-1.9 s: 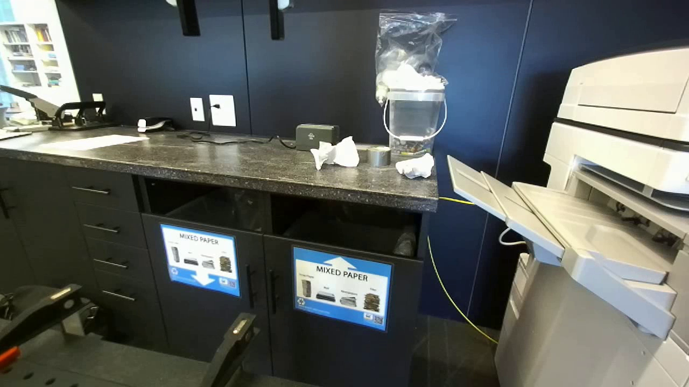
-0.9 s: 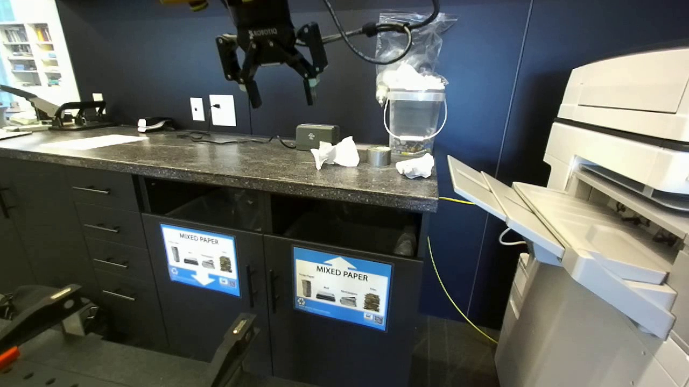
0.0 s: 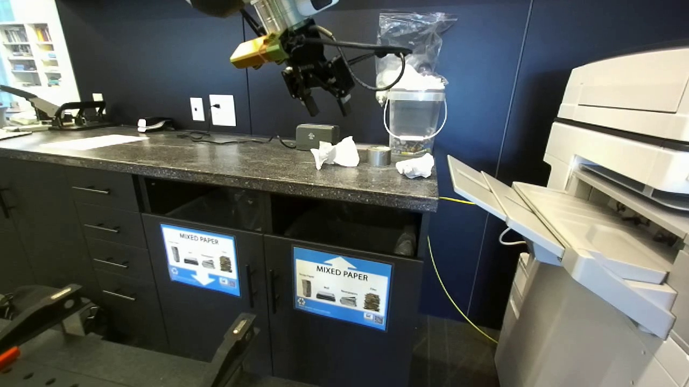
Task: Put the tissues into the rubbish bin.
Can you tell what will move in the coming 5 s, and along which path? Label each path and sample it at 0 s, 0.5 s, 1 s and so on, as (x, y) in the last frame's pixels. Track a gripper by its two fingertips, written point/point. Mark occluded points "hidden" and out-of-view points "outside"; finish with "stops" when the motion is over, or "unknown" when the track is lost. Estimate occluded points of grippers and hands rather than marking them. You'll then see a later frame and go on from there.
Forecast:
gripper: (347, 113)/(316, 114) (351, 143)/(326, 142) (373, 164)/(352, 162) (376, 161)/(357, 157) (386, 141)/(367, 138) (403, 136)/(385, 136) (417, 153)/(399, 150) (425, 162)/(408, 157) (427, 167)/(412, 160) (427, 169)/(413, 162) (425, 171)/(419, 168)

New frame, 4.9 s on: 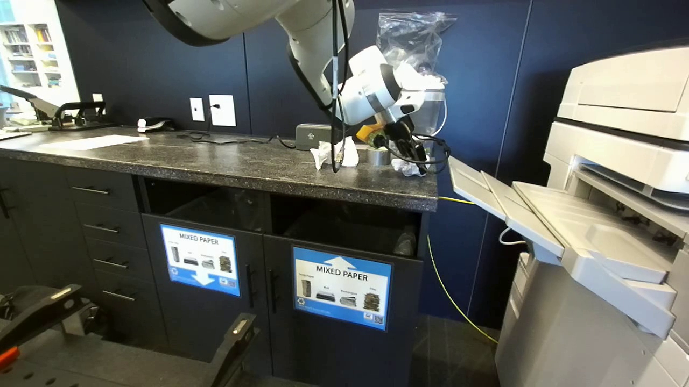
small crumpled white tissue: (410, 166) (407, 167) (400, 166) (391, 167) (377, 171) (357, 182) (325, 198) (286, 226) (251, 250) (246, 252) (258, 260)
gripper: (426, 172)/(418, 167) (423, 171)/(420, 170) (414, 172)/(410, 171) (404, 173)/(400, 173) (388, 181)/(383, 180) (362, 194)/(356, 194) (330, 208)/(324, 208) (297, 237)/(290, 237) (255, 254)/(247, 254) (253, 249)/(246, 250) (264, 257)/(258, 258)

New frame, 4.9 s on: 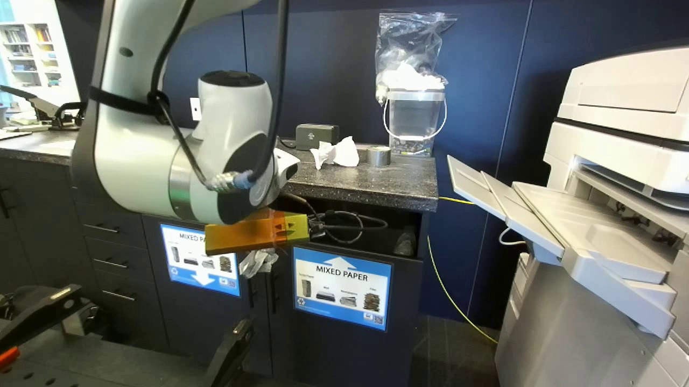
small crumpled white tissue: (258, 260) hidden hidden hidden hidden hidden hidden hidden hidden hidden (317, 231)
gripper: (263, 255)/(256, 256) (273, 260)/(267, 261) (282, 254)/(276, 256) (298, 240)/(293, 241) (317, 237)/(313, 236) (332, 206)/(328, 206) (337, 208)/(333, 206) (331, 217)/(327, 216) (324, 222)/(321, 221) stops

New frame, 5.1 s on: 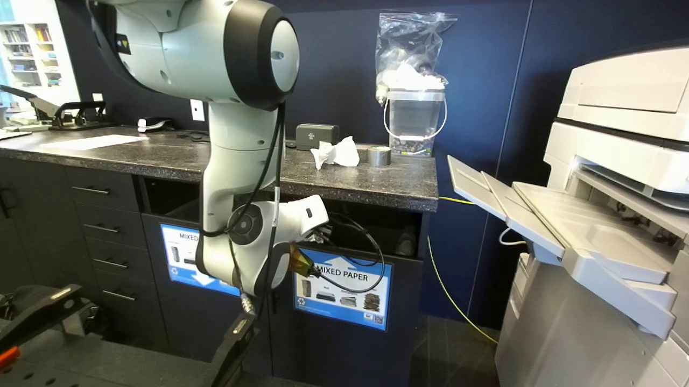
gripper: (326, 223)/(318, 220) (333, 226)/(311, 216) (329, 224)/(304, 213) (325, 219)/(300, 208) (324, 239)/(298, 231) (331, 226)/(303, 222) (326, 216)/(297, 213) (312, 206)/(280, 206) (285, 182)/(249, 186) (277, 112)/(243, 120) (303, 113)/(273, 118)

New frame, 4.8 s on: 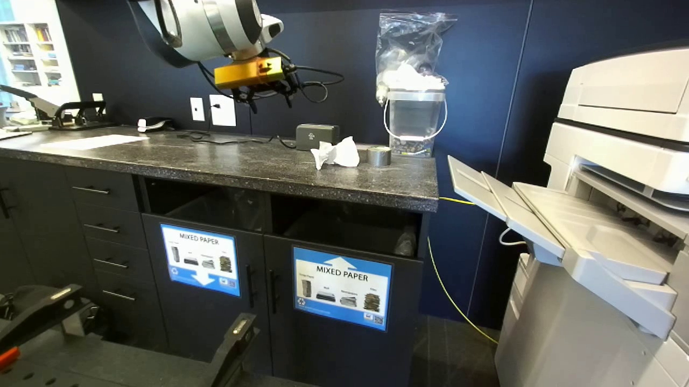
gripper: (289, 105)/(257, 111) (321, 124)/(294, 127) (346, 133)/(321, 137) (348, 146)/(323, 150) (354, 158)/(329, 157) (351, 162)/(326, 159) (346, 165)/(324, 162) (338, 164)/(331, 163) (335, 166)/(331, 166) (334, 169)/(329, 170) (333, 176)/(327, 176)

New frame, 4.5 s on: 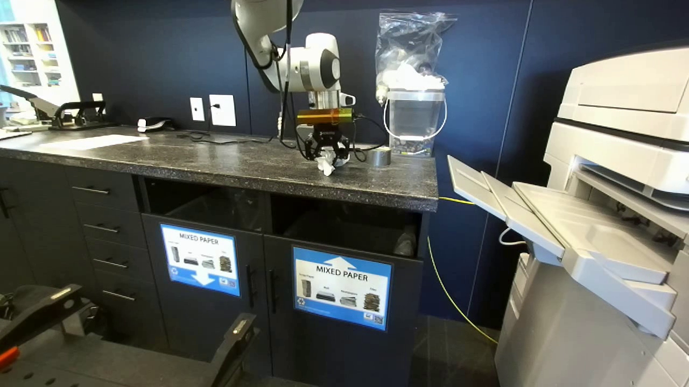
large crumpled white tissue: (331, 160) (331, 165) (332, 172) (332, 187) (319, 204) (291, 209) (258, 188) (266, 186) (275, 246) (294, 246) (314, 235)
gripper: (334, 170)/(329, 170) (333, 177)/(327, 177) (335, 181)/(328, 181) (338, 193)/(331, 193) (320, 212)/(311, 211) (298, 230)/(288, 229) (258, 190)/(250, 189) (266, 187)/(259, 188) (272, 242)/(264, 244) (285, 264)/(278, 267) (308, 257)/(302, 258)

